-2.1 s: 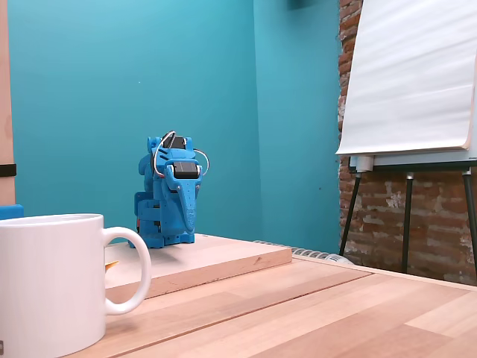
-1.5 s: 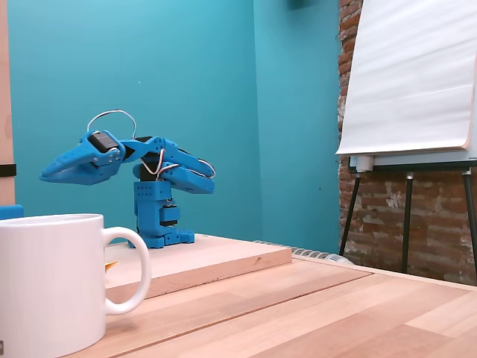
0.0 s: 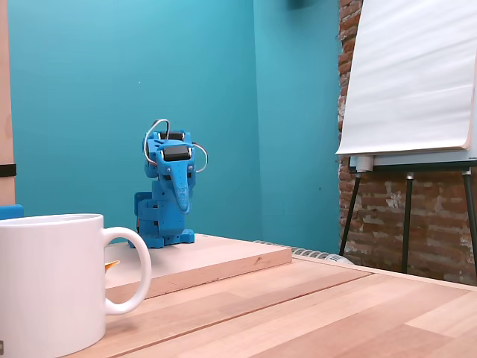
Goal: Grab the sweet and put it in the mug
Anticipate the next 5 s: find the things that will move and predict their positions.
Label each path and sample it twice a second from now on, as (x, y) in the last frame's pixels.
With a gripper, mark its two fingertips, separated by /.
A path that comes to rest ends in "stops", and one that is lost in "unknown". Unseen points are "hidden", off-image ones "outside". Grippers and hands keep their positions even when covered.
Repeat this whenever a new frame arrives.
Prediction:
blue robot gripper: (184, 210)/(186, 213) (169, 217)/(170, 220) (154, 224)/(155, 227) (138, 232)/(140, 234) (123, 240)/(125, 242) (108, 248)/(110, 250) (88, 251)/(91, 252) (81, 268)/(85, 268) (80, 263)/(88, 264) (80, 258)/(92, 259) (80, 258)/(92, 259)

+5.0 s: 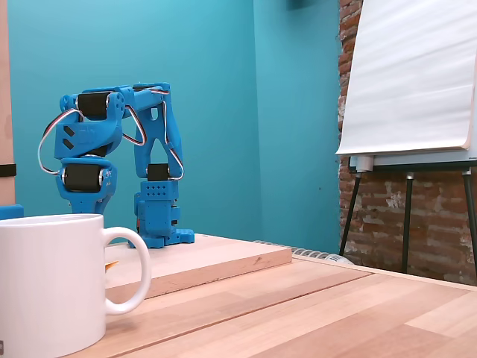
blue robot gripper: (80, 258)/(92, 259) (81, 262)/(92, 263) (81, 262)/(92, 263) (81, 262)/(92, 263) (83, 262)/(92, 263) (85, 262)/(91, 263) (86, 263)/(91, 263) (89, 267)/(94, 266) (93, 274)/(98, 270) (93, 274)/(98, 271) (89, 276)/(94, 272)

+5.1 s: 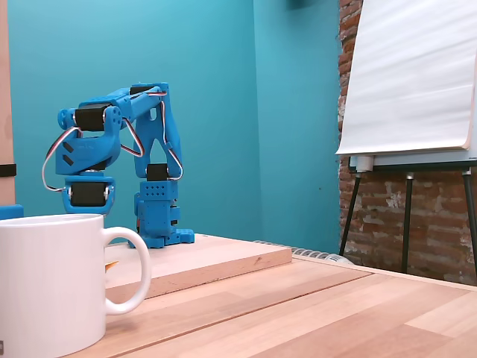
white and orange wrapped sweet: (88, 269) (87, 268) (87, 267) (87, 267) (84, 266) (81, 264) hidden (28, 160) (38, 157) (47, 154) (49, 159)
blue robot gripper: (88, 276)/(93, 272) (84, 274)/(89, 271) (84, 274)/(89, 271) (84, 274)/(89, 271) (81, 273)/(85, 271) (78, 271)/(82, 270) (48, 209)/(54, 215) (22, 151)/(28, 164) (33, 147)/(37, 161) (43, 144)/(47, 159) (44, 150)/(49, 164)

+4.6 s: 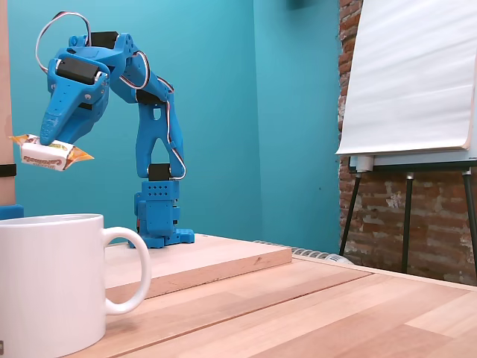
white and orange wrapped sweet: (49, 153) (49, 160) (48, 165) (49, 171) (49, 180) hidden hidden hidden hidden hidden hidden
blue robot gripper: (45, 143)/(49, 158) (44, 151)/(49, 166) (44, 156)/(48, 170) (43, 154)/(48, 170) (42, 148)/(47, 170) (37, 148)/(41, 170) (12, 156)/(12, 162) (30, 161)/(32, 165) (84, 211)/(86, 215) (113, 238)/(115, 241) (122, 243)/(125, 245)

